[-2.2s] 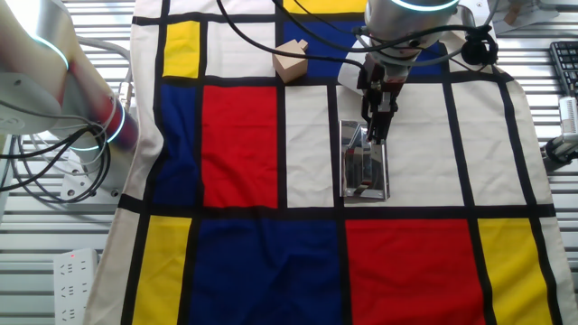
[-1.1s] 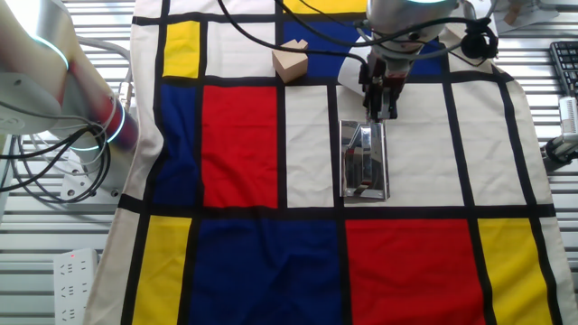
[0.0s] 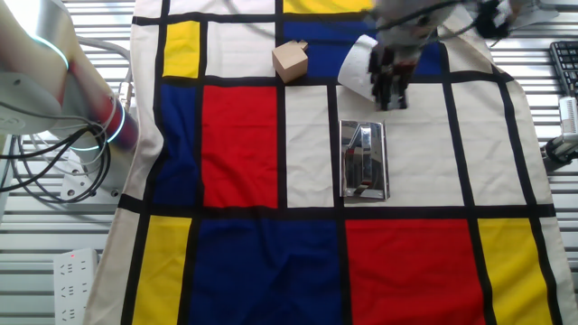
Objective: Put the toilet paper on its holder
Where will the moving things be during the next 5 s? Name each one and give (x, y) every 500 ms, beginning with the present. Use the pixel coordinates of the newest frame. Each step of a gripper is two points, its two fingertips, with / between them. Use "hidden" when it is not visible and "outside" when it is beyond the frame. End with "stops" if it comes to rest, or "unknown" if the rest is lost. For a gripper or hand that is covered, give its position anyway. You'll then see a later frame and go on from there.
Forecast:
gripper: (379, 109)/(379, 109) (380, 105)/(380, 105) (381, 102)/(381, 102) (383, 98)/(383, 98) (381, 96)/(381, 96) (380, 94)/(380, 94) (380, 93)/(380, 93) (380, 91)/(380, 91) (383, 77)/(383, 77) (382, 58)/(382, 58) (379, 49)/(379, 49)

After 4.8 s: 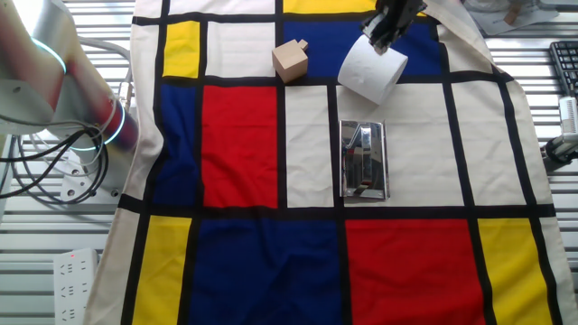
gripper: (380, 51)/(380, 51) (376, 48)/(376, 48) (381, 47)/(381, 47) (382, 47)/(382, 47) (382, 46)/(382, 46) (382, 47)/(382, 47) (382, 47)/(382, 47) (382, 42)/(382, 42) (378, 31)/(378, 31) (376, 31)/(380, 28) (369, 37)/(386, 22)

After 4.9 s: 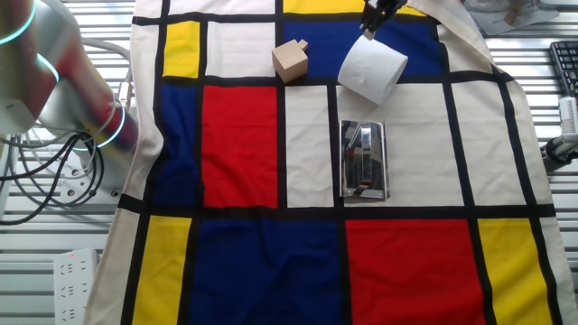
gripper: (370, 37)/(385, 24) (361, 41)/(386, 20) (363, 41)/(385, 22) (358, 40)/(391, 15) (355, 42)/(388, 17) (349, 49)/(382, 23) (354, 61)/(386, 34) (355, 64)/(387, 38) (357, 64)/(387, 37) (360, 63)/(383, 41) (360, 63)/(383, 41)

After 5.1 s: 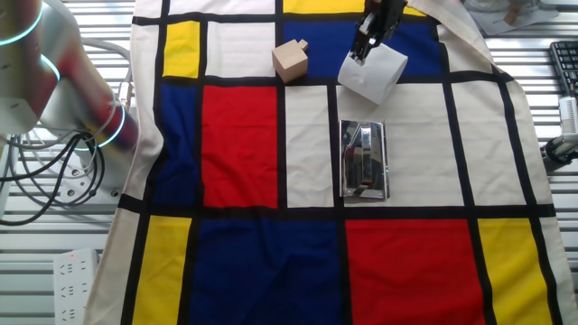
gripper: (360, 63)/(383, 41) (361, 64)/(383, 40) (362, 67)/(383, 42) (363, 67)/(383, 44) (363, 65)/(382, 41) (362, 66)/(384, 41) (361, 69)/(388, 41) (361, 72)/(388, 44) (361, 75)/(387, 46) (358, 80)/(383, 52) (356, 83)/(382, 54)

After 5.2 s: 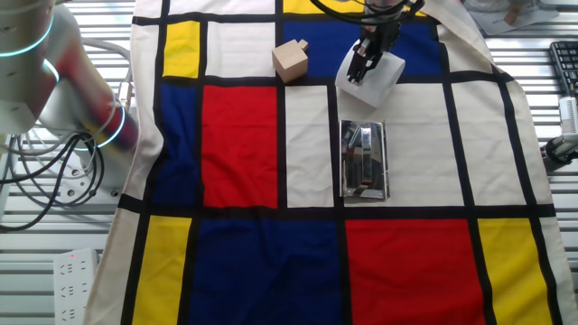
gripper: (357, 83)/(382, 54) (357, 83)/(383, 53) (358, 81)/(382, 56) (358, 79)/(383, 57) (354, 77)/(382, 57) (352, 70)/(384, 54) (351, 67)/(386, 55) (351, 66)/(386, 57) (349, 64)/(386, 58) (347, 67)/(385, 63) (346, 73)/(385, 72)

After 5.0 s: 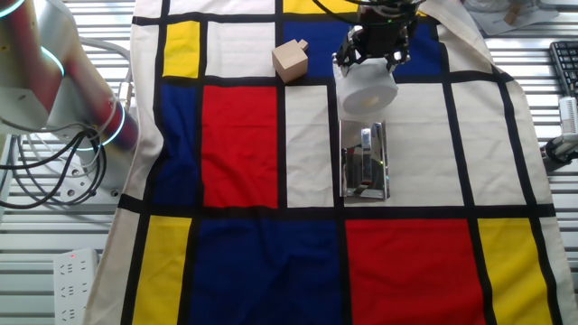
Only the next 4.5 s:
white toilet paper roll: (365, 83) (365, 87) (365, 91) (365, 94) (365, 97) (365, 99) stops
gripper: (346, 73)/(385, 72) (347, 76)/(386, 76) (346, 78)/(385, 79) (346, 82)/(385, 83) (346, 85)/(385, 87) (346, 86)/(385, 89) stops

